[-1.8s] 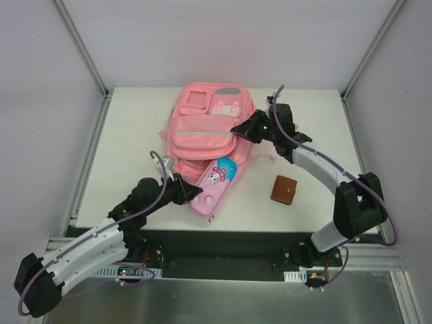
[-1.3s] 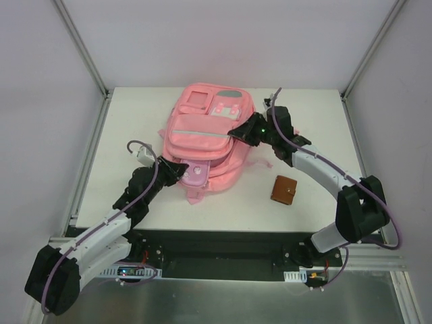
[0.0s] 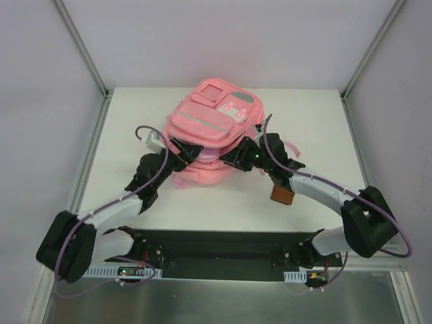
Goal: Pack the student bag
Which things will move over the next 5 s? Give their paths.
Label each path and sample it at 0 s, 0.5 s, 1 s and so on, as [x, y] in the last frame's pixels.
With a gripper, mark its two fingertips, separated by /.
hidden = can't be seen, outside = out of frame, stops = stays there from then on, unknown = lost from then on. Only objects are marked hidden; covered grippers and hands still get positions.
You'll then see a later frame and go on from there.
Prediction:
pink backpack: [213, 131] [213, 131] [213, 126] [214, 120] [214, 118] [213, 117] [213, 116] [220, 128] [230, 136] stops
robot's left gripper: [191, 153]/[202, 145] [169, 162]/[187, 156] [160, 157]/[179, 150] [159, 165]/[178, 157] [159, 163]/[178, 155] [159, 163]/[178, 155] [158, 162]/[178, 155] [157, 159]/[177, 152] [171, 144]/[189, 140] [184, 142]/[200, 138] [173, 139]/[190, 135]
robot's right gripper: [220, 158]/[224, 160] [207, 167]/[211, 169] [202, 162]/[206, 163] [204, 140]/[217, 142] [212, 142]/[224, 145] [206, 134]/[212, 142] [202, 133]/[205, 140] [217, 143]/[217, 144] [244, 157]/[244, 158] stops

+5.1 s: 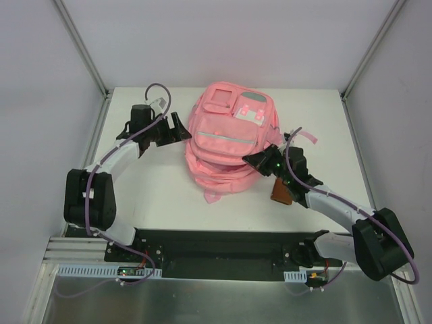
robot's left gripper: [177, 139]/[192, 135] [186, 144]/[198, 139] [198, 140]/[199, 140] stops
robot's right gripper: [245, 158]/[245, 158] [244, 157]/[245, 157] [243, 156]/[245, 158] [230, 166]/[239, 167] [204, 169]/[213, 167] [200, 171]/[207, 168] [203, 168]/[209, 166] [202, 169]/[208, 167] [202, 168]/[209, 165] [206, 166]/[208, 165] [202, 167]/[207, 164]

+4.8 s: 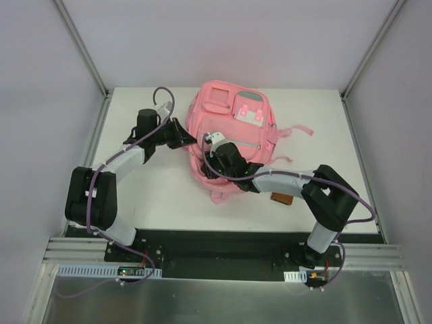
pink backpack: [231, 137] [229, 135] [229, 135] [229, 136] [227, 138] [219, 139] [211, 141] [208, 144] [206, 146] stops
robot's left gripper: [197, 140]/[198, 140] [197, 139]/[197, 138] [196, 138]/[197, 138] [198, 141]/[198, 141] [196, 145]/[196, 145] [189, 146]/[189, 146] [177, 149]/[177, 149] [175, 156]/[175, 156] [175, 160]/[176, 160] [171, 160]/[172, 160] [167, 156]/[168, 156]
robot's right gripper: [203, 168]/[207, 165] [200, 165]/[205, 162] [203, 162]/[203, 162] [211, 165]/[211, 165] [218, 165]/[218, 165] [238, 172]/[238, 172] [255, 162]/[255, 162] [252, 147]/[252, 147] [246, 135]/[247, 135] [243, 134]/[250, 134] [231, 143]/[235, 143]

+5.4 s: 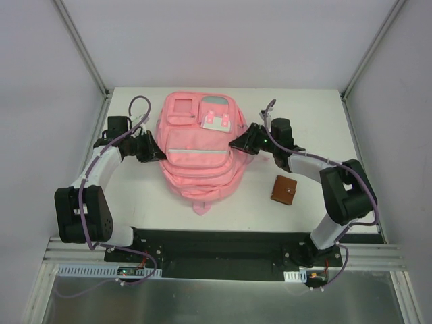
pink backpack: [203, 145] [202, 145] [202, 146] [202, 146] [206, 150] [208, 156] [209, 158] [211, 151] [213, 151] stops
robot's left gripper: [167, 156]/[167, 156] [167, 156]/[167, 156] [167, 156]/[167, 156] [166, 156]/[167, 156] [167, 158]/[167, 158] [167, 162]/[168, 162] [168, 164]/[168, 163] [181, 165]/[182, 164] [184, 166]/[184, 165] [186, 166]/[187, 166] [195, 174]/[195, 174]
robot's right gripper: [229, 144]/[230, 145] [229, 149]/[230, 150] [227, 150]/[228, 150] [228, 153]/[228, 153] [231, 158]/[231, 158] [232, 174]/[232, 174] [233, 179]/[233, 179] [243, 152]/[243, 152] [243, 169]/[243, 169] [249, 166]/[249, 166] [249, 173]/[249, 173]

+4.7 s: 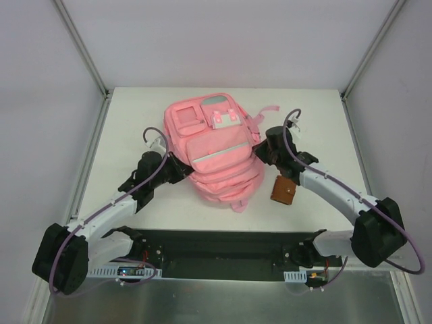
robot's left gripper: [194, 169]/[194, 169] [195, 173]/[195, 173] [205, 174]/[206, 173] [205, 172]/[205, 172] [201, 172]/[202, 172] [185, 166]/[200, 168] [205, 139]/[219, 155] [240, 155]/[247, 176] [243, 159]/[246, 170] [245, 160]/[245, 160] [245, 158]/[246, 160]
robot's right gripper: [253, 149]/[253, 149] [247, 173]/[247, 173] [250, 159]/[250, 159] [228, 173]/[228, 173] [219, 176]/[223, 178] [259, 164]/[276, 171] [284, 179]/[299, 193] [282, 175]/[296, 188] [280, 173]/[293, 186] [279, 177]/[292, 190] [279, 177]/[292, 190]

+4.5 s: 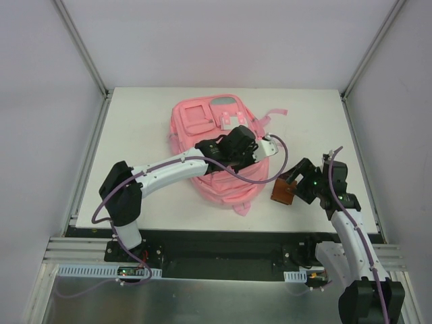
brown leather wallet: [283, 190] [283, 190] [283, 190] [283, 190] [283, 190] [283, 190] [283, 190] [283, 190] [277, 185] [276, 185] [271, 184]
robot's left gripper: [245, 159]/[245, 160] [245, 158]/[246, 160] [244, 158]/[245, 161] [243, 157]/[246, 164] [244, 160]/[245, 162] [245, 161]/[245, 162] [243, 156]/[244, 157] [237, 144]/[237, 145] [235, 142]/[235, 142] [232, 139]/[232, 140] [228, 136]/[229, 137]
robot's right gripper: [279, 177]/[292, 190] [279, 177]/[292, 190] [279, 178]/[293, 191] [280, 182]/[295, 196] [280, 182]/[296, 196] [281, 183]/[296, 196] [282, 185]/[298, 198] [281, 185]/[297, 197] [281, 178]/[290, 185] [269, 182]/[288, 190] [271, 187]/[280, 189]

